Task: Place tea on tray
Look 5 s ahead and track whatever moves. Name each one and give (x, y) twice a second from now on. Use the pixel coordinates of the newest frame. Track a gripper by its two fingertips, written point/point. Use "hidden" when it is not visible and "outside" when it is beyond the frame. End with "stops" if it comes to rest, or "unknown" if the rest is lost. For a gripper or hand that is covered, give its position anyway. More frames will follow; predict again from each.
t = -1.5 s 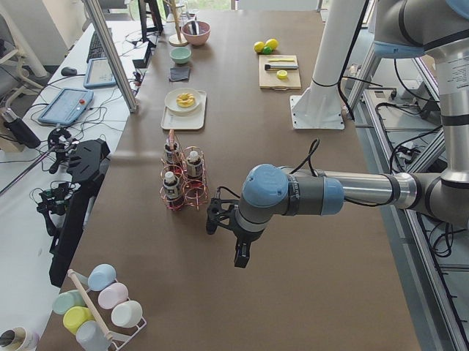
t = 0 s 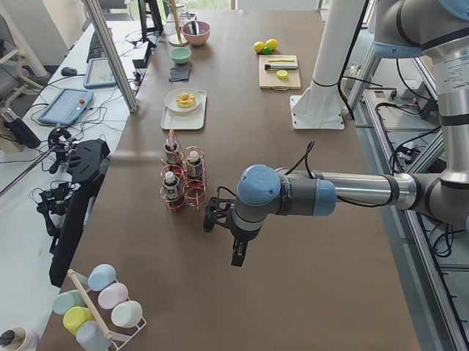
robot's left gripper: (236, 260)/(241, 232) (235, 257)/(241, 229) (233, 254)/(240, 227) (233, 256)/(240, 229) (232, 252)/(239, 225) (220, 219)/(226, 194) (213, 187)/(219, 165) (210, 175)/(215, 156) (205, 166)/(210, 149) (196, 162)/(202, 146) (193, 164)/(200, 149)

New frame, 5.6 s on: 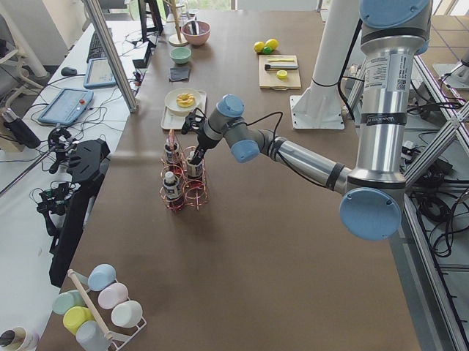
tea bottle with white cap: (194, 168) (193, 166) (191, 164) (193, 159) (201, 140) (214, 112) (226, 96) (238, 88) (240, 92) (241, 96) (241, 97)
robot's left gripper: (192, 164)/(198, 151) (192, 160)/(195, 153) (187, 155)/(190, 149) (185, 146)/(188, 140) (198, 136)/(200, 128) (206, 99)/(207, 93) (226, 72)/(226, 67) (235, 74)/(236, 70) (239, 81)/(239, 78) stops

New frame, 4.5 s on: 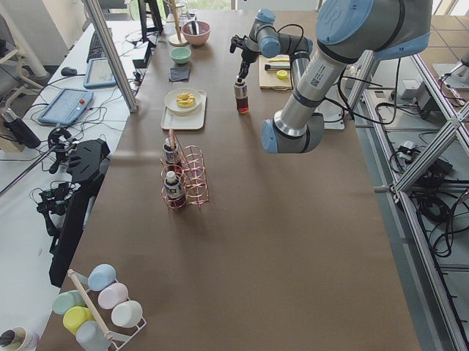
robot's left gripper: (239, 83)/(239, 79) (238, 85)/(239, 79) (237, 85)/(238, 73) (223, 85)/(226, 73) (214, 99)/(218, 87) (209, 112)/(215, 100) (205, 124)/(212, 112) (207, 134)/(215, 120) (208, 136)/(216, 122) stops
robot's right gripper: (246, 4)/outside (247, 5)/outside (243, 4)/outside (233, 11)/(232, 8) (235, 32)/(235, 28) (238, 52)/(238, 47) (236, 70)/(237, 64) (239, 78)/(240, 70) (244, 85)/(245, 76) (244, 87)/(244, 79) (242, 86)/(242, 80)

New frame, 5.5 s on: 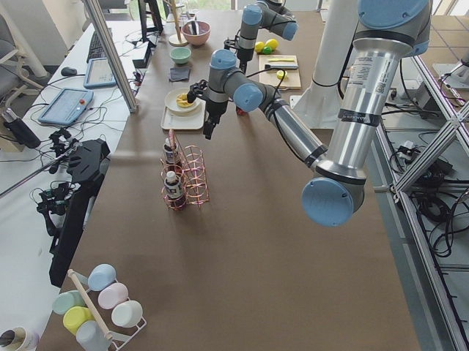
tea bottle with white cap: (241, 97) (234, 95) (212, 98) (190, 102) (180, 104) stops
robot's left gripper: (208, 139)/(216, 125) (207, 139)/(215, 124) (201, 147)/(210, 130) (196, 178)/(208, 160) (195, 190)/(208, 171) (195, 191)/(208, 171) (195, 191)/(208, 171) (195, 193)/(207, 174) (195, 196)/(207, 176) (196, 198)/(206, 177) (197, 199)/(206, 177)
robot's right gripper: (240, 86)/(241, 82) (234, 83)/(234, 79) (207, 81)/(208, 77) (180, 87)/(182, 83) (174, 92)/(176, 88) (176, 94)/(178, 90) (175, 94)/(178, 89) (172, 87)/(177, 77) (175, 50)/(179, 41) (192, 33)/(192, 25) (204, 14)/(203, 8)

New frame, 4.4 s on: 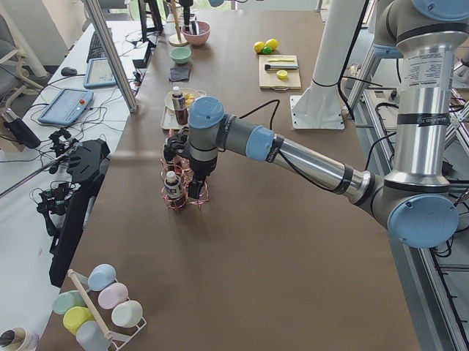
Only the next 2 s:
robot's left gripper: (196, 197)/(206, 176) (197, 199)/(206, 177) (199, 206)/(207, 184) (198, 210)/(205, 186) (193, 215)/(200, 191)
robot's right gripper: (189, 34)/(189, 27) (202, 18)/(201, 12) (217, 3)/outside (224, 1)/outside (226, 4)/outside

